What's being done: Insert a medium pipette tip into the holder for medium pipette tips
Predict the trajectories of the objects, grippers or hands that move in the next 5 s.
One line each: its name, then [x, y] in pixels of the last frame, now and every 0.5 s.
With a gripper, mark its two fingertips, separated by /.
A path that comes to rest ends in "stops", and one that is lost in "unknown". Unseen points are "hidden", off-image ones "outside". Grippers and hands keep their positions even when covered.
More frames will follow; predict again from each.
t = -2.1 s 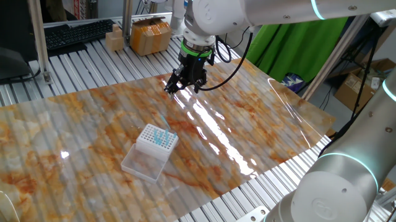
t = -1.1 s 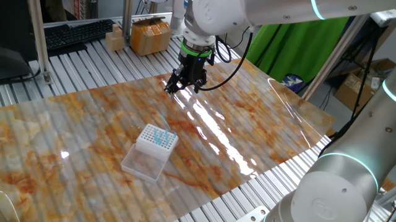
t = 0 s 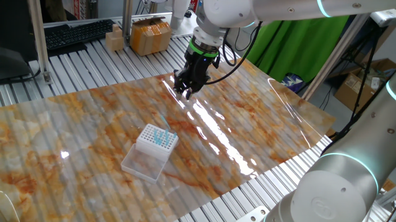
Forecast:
gripper: [177, 99]/[187, 99] [182, 100]/[182, 100] [182, 100]/[182, 100] [182, 101]/[182, 101] [183, 102]/[183, 102] [183, 102]/[183, 102] [179, 104]/[179, 104] [173, 109]/[173, 109] [170, 110]/[170, 110] [167, 109]/[167, 109] [165, 110]/[165, 110]

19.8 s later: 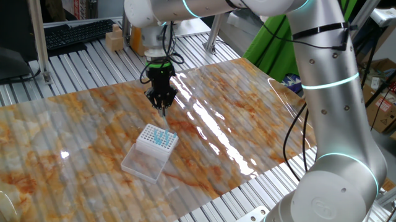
translucent blue pipette tip: [165, 119] [164, 116] [163, 114] [163, 113] [163, 113] [161, 113] [161, 113] [160, 113] [158, 113] [157, 113] [155, 113]
gripper: [162, 116]/[164, 116] [161, 112]/[163, 112] [161, 110]/[163, 110] [161, 110]/[163, 110] [161, 110]/[163, 110] [160, 109]/[162, 109] [160, 108]/[161, 109] [159, 109]/[161, 109] [157, 109]/[159, 109] stops

